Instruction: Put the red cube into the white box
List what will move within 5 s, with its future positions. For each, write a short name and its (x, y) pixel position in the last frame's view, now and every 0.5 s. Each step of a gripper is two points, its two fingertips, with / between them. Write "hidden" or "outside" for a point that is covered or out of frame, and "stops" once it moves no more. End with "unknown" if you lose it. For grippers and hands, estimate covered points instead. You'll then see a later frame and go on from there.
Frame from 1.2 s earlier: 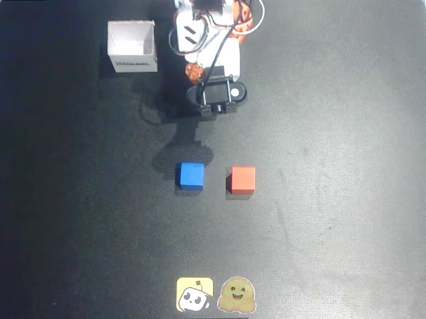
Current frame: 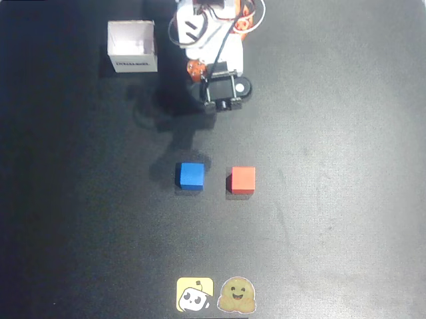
red cube: (243, 180) (243, 180) (243, 180) (243, 180) (244, 181) (240, 176) (196, 139) (124, 79) (123, 47) (127, 43) (123, 36)
orange and white gripper: (219, 103)/(224, 102) (230, 146)/(236, 145) (230, 169)/(253, 165) (222, 181)/(259, 174) (227, 187)/(259, 182) (229, 180)/(252, 179) (185, 139)/(205, 148) (115, 76)/(127, 95) (113, 41)/(123, 60) (115, 37)/(126, 57) (112, 29)/(121, 49)

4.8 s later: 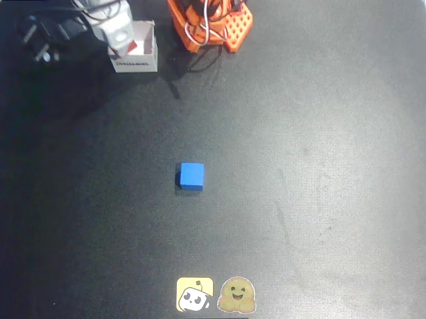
red cube: (124, 42) (121, 26) (123, 24) (127, 29) (133, 46) hidden (133, 46) stops
orange and white gripper: (113, 37)/(123, 56) (112, 17)/(118, 39) (114, 16)/(121, 37) (116, 17)/(123, 39) (117, 30)/(128, 56) (138, 100)/(156, 114) (209, 130)/(215, 130) (216, 117)/(221, 118) (211, 127)/(216, 128) (205, 110)/(210, 110) (206, 110)/(210, 110)

